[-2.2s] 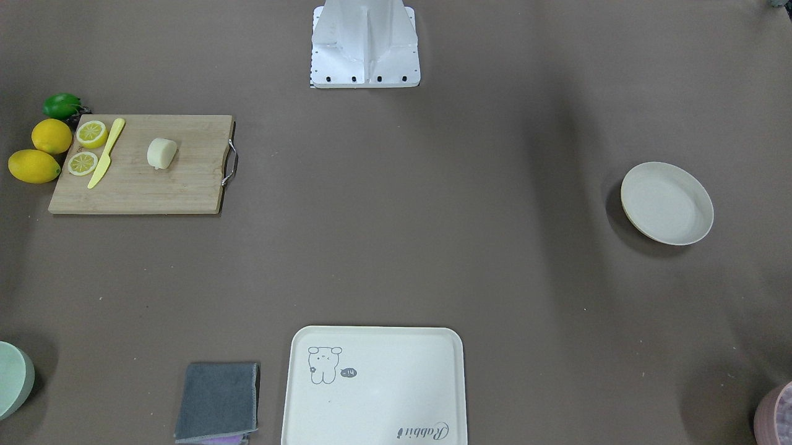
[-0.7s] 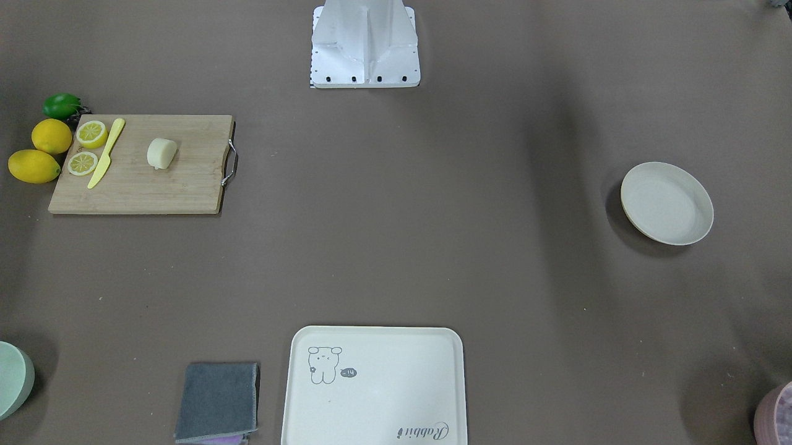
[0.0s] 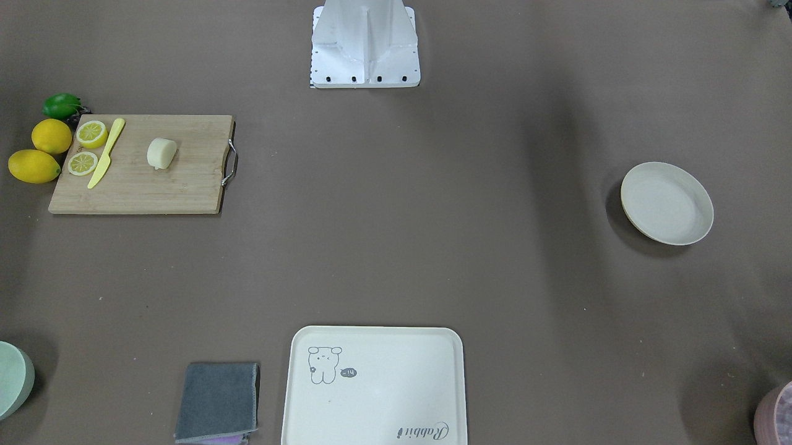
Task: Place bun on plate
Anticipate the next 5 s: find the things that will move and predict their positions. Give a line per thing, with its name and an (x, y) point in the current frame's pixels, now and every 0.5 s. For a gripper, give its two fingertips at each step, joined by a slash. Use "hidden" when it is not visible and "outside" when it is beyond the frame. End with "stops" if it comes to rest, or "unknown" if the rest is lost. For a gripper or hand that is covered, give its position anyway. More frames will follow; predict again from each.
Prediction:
robot's left gripper: outside outside outside outside outside outside outside/(787, 206) (743, 221)/(709, 219) (719, 223)/(695, 220) stops

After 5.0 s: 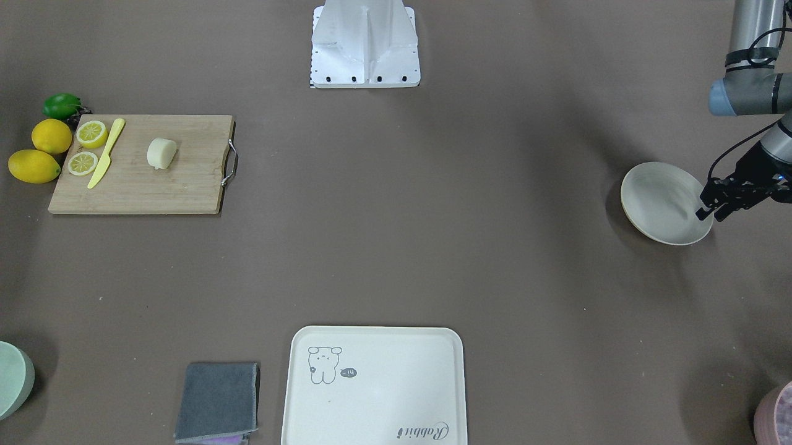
round cream plate: (667, 203) (665, 201) (664, 200) (668, 220) (605, 238) (525, 247) (422, 230) (366, 208) stops
robot's left gripper: (717, 220)/(698, 218) (705, 214)/(703, 214) (704, 204)/(703, 203) (711, 221)/(710, 221) (667, 237)/(666, 236) (572, 242)/(571, 242) (468, 220)/(466, 220) (413, 196)/(411, 196) (413, 195)/(411, 195) (423, 194)/(403, 196) (442, 197)/(404, 202)
robot's right gripper: outside outside outside outside (2, 210)/outside (77, 201)/(26, 208) (87, 176)/(39, 183) (108, 166)/(62, 169) (136, 160)/(91, 162) (151, 158)/(106, 159) (165, 152)/(122, 152)

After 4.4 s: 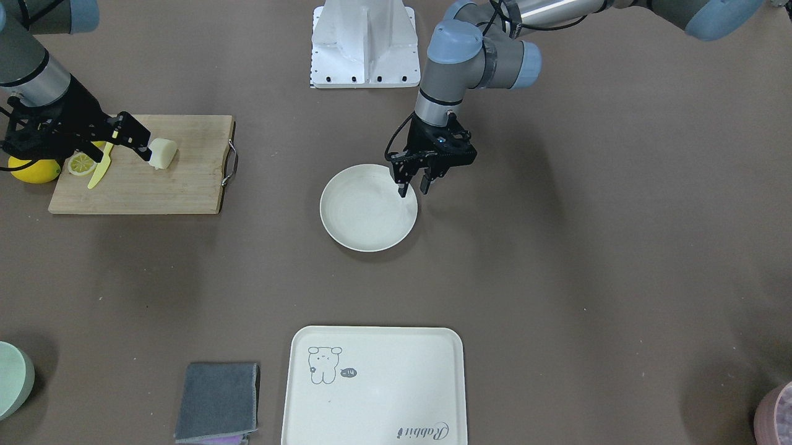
small white bun: (162, 153) (161, 153) (160, 153) (158, 153) (210, 161) (264, 169) (312, 178) (335, 189) (358, 200) (367, 204) (369, 205)
robot's left gripper: (420, 194)/(404, 196) (441, 196)/(403, 201) (445, 199)/(407, 205) (449, 201)/(411, 207) (475, 214)/(435, 219) (580, 247)/(534, 251) (707, 272)/(654, 274) (750, 277)/(697, 285) (757, 276)/(705, 285) stops
robot's right gripper: (148, 158)/(103, 160) (163, 153)/(120, 153) (178, 151)/(137, 149) (176, 156)/(148, 155) (180, 162)/(173, 162) (237, 167)/(231, 167) (327, 181)/(322, 181) (358, 203)/(353, 203) (366, 207)/(362, 207) (377, 203)/(355, 205) (383, 197)/(340, 201)

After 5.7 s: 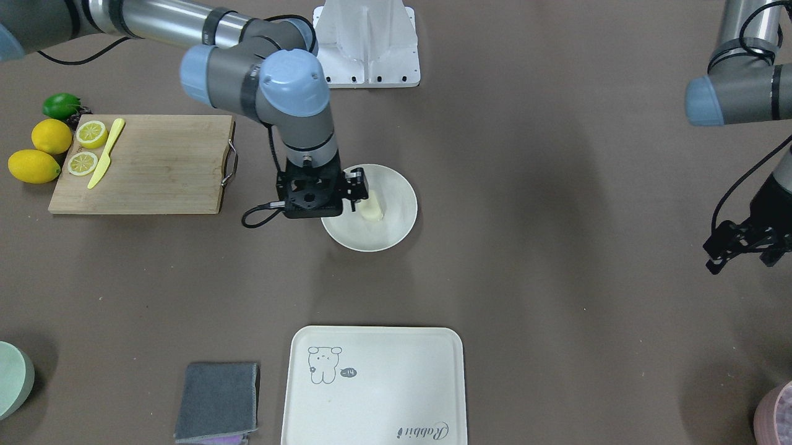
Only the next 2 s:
robot's left gripper: outside/(744, 257) outside outside stops
robot's right gripper: (303, 209)/(253, 213) (105, 190)/(46, 200) outside outside outside

